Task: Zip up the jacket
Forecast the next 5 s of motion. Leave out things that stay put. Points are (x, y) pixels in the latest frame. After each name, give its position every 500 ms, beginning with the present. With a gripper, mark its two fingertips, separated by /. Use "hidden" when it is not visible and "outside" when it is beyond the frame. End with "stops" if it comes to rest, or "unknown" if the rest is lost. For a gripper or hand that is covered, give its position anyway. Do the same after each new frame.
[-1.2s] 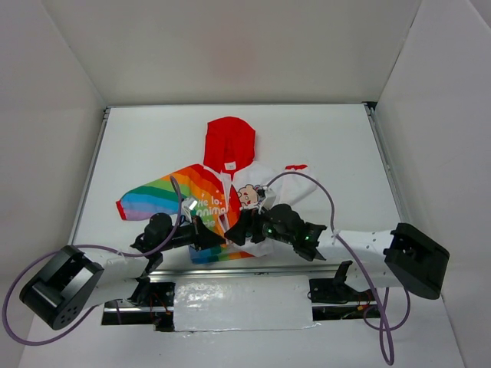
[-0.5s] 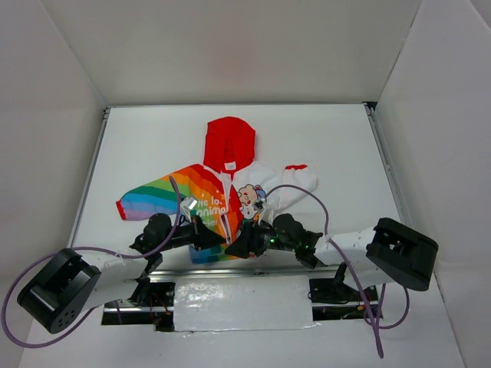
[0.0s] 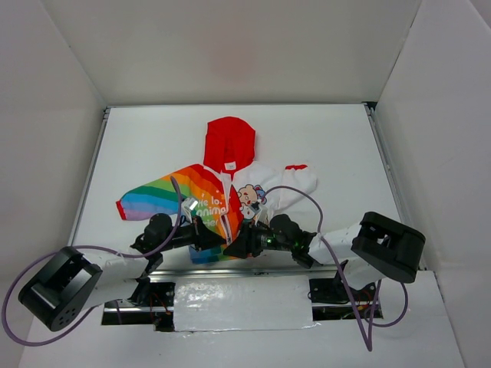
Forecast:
robot's left gripper: (225, 239)/(225, 239) (225, 240)/(225, 240) (226, 240)/(226, 240) (225, 240)/(225, 240) (225, 239)/(225, 239) (228, 238)/(228, 238) (229, 236)/(229, 236) (232, 233)/(232, 233) (232, 243)/(232, 243) (231, 244)/(231, 244) (233, 225)/(233, 225)
robot's right gripper: (223, 252)/(230, 250) (224, 251)/(227, 250) (225, 250)/(225, 250) (226, 249)/(226, 249) (226, 247)/(226, 247) (229, 238)/(229, 238) (232, 233)/(232, 233) (234, 225)/(234, 225) (232, 203)/(232, 203) (226, 137)/(226, 137) (222, 121)/(222, 121)

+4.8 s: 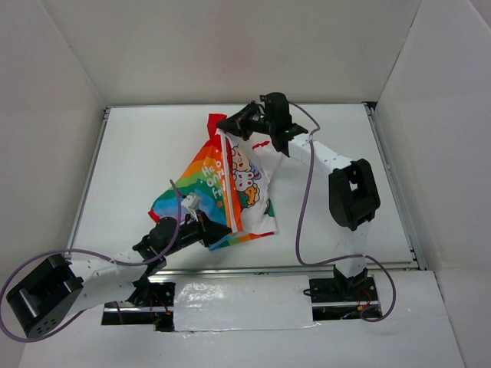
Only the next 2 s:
robot's left gripper: (231, 230)/(231, 230) (230, 231)/(233, 231) (201, 214)/(222, 212) (121, 186)/(148, 171) (85, 209)/(114, 193)
robot's right gripper: (218, 123)/(218, 123) (222, 129)/(222, 129) (224, 83)/(237, 95) (316, 143)/(338, 143) (355, 197)/(381, 201)

